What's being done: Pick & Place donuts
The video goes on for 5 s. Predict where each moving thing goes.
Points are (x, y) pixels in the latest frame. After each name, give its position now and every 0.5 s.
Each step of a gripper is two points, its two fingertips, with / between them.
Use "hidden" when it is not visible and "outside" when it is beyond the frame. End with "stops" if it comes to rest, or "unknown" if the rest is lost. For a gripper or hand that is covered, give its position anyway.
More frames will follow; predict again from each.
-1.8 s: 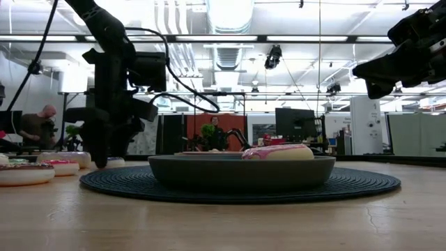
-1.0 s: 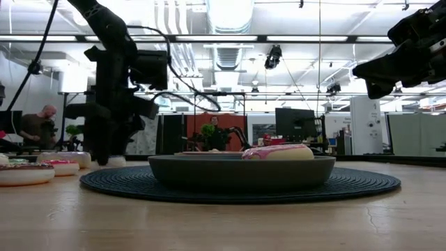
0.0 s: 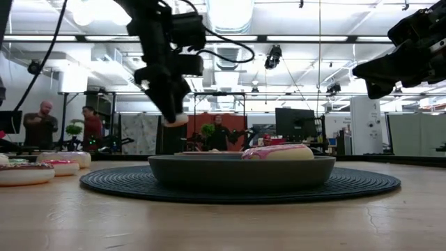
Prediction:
small white-frosted donut: (176, 121) (194, 138) (201, 145) (202, 150) (202, 151) (202, 151) (203, 151) hidden hidden hidden hidden
left gripper: (171, 122)/(178, 119) (190, 141)/(197, 137) (198, 148)/(203, 145) (199, 153)/(204, 149) (199, 153)/(204, 150) (199, 154)/(204, 150) (199, 154)/(205, 151) (199, 147)/(205, 146) (194, 135)/(199, 136) (174, 118)/(179, 121) (130, 127)/(138, 129)

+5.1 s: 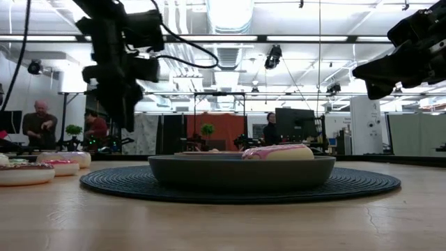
left gripper: (121, 128)/(130, 131) (94, 128)/(105, 130) (77, 130)/(84, 132) (85, 125)/(90, 127) (82, 121)/(91, 125) (63, 120)/(84, 127) (43, 119)/(76, 128) (43, 137)/(77, 143) (51, 147)/(76, 151) (53, 147)/(76, 151) (57, 149)/(79, 151)

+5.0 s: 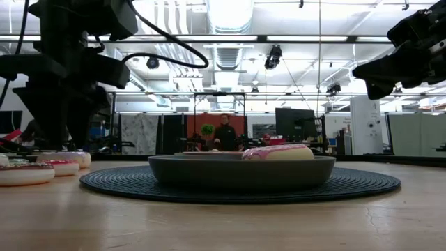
small donut with bright pink icing: (59, 168) (59, 168) (59, 168) (59, 168) (59, 168) (59, 168) (63, 164) (72, 148) (123, 120) (161, 117) (156, 115)
left gripper: (57, 149)/(79, 151) (53, 153)/(78, 154) (49, 157)/(77, 158) (39, 162)/(72, 162) (40, 172)/(76, 169) (45, 173)/(75, 169) (53, 169)/(74, 165) (63, 152)/(84, 147) (118, 121)/(132, 119) (157, 119)/(169, 116) (152, 117)/(163, 115)

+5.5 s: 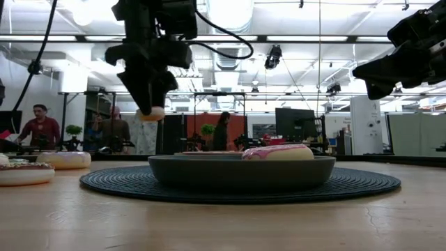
small donut with bright pink icing: (151, 114) (145, 112) (180, 111) (208, 125) (211, 139) (206, 149) (206, 152) (207, 151) (217, 143) (237, 130) (246, 128)
left gripper: (146, 115)/(157, 114) (140, 113)/(152, 112) (177, 112)/(185, 110) (206, 126)/(213, 123) (210, 142)/(217, 138) (204, 152)/(213, 148) (202, 155)/(211, 151) (204, 154)/(212, 150) (215, 146)/(221, 142) (237, 132)/(241, 128) (248, 130)/(250, 126)

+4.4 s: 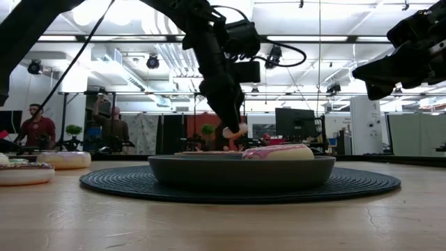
small donut with bright pink icing: (236, 130) (244, 126) (252, 135) (253, 143) (259, 145) (262, 147) (263, 149) stops
left gripper: (235, 132)/(239, 129) (246, 128)/(248, 125) (255, 137)/(256, 133) (256, 145)/(258, 141) (261, 148)/(263, 144) (264, 150)/(266, 146) (265, 152)/(267, 148) stops

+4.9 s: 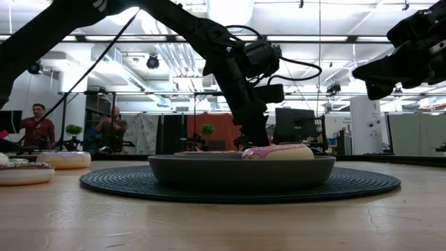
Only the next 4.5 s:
left gripper: (265, 154)/(266, 149) (264, 155)/(264, 149) (262, 135)/(263, 130) (255, 112)/(258, 108) (206, 119)/(209, 119) (147, 122)/(156, 124) (104, 125)/(115, 127) (85, 129)/(97, 130) (74, 133)/(95, 132) (66, 140)/(93, 141)

